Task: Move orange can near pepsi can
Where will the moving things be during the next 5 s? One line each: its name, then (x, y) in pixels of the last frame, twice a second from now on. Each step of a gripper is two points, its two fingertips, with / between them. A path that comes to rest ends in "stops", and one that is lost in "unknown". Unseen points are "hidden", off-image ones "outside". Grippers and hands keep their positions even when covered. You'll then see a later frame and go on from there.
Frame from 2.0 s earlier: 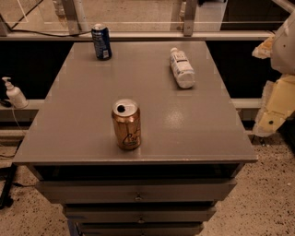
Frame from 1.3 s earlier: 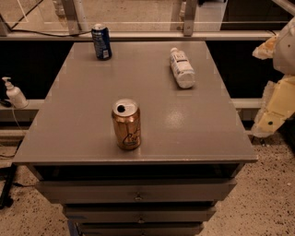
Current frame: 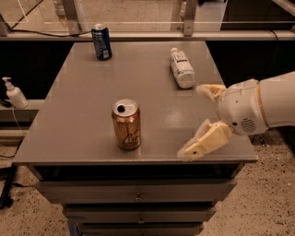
orange soda can: (126, 124) (126, 124) (126, 124) (126, 124) (126, 124) (124, 125) (118, 126) (121, 121) (139, 98) (153, 81) (153, 81)
robot gripper: (182, 156)/(198, 89) (178, 153)/(195, 87) (177, 152)/(195, 85) (145, 150)/(169, 88) (114, 147)/(142, 88) (98, 149)/(125, 94) (92, 143)/(113, 101) (100, 131)/(115, 101) (119, 104)/(131, 81) (134, 84)/(145, 64) (135, 83)/(147, 64)

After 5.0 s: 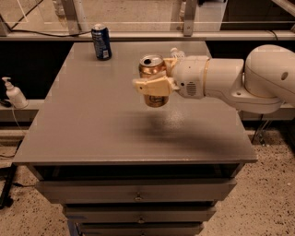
orange soda can: (153, 81) (148, 69) (140, 54) (131, 44) (125, 41) (122, 41) (122, 41) (121, 43) stops
robot gripper: (135, 83)/(147, 64) (130, 71)/(141, 52) (123, 56)/(134, 39) (116, 46)/(126, 30) (111, 42)/(121, 28) (108, 42)/(118, 29) (108, 43)/(118, 29) (107, 44)/(117, 30) (106, 44)/(117, 31) (106, 45)/(116, 31) (106, 47)/(118, 30)

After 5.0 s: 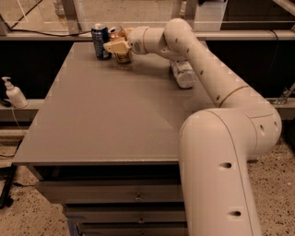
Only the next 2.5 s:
robot gripper: (106, 47)/(118, 30) (105, 55)/(131, 27) (113, 56)/(141, 27) (129, 57)/(155, 25) (154, 58)/(175, 21) (180, 59)/(196, 18)

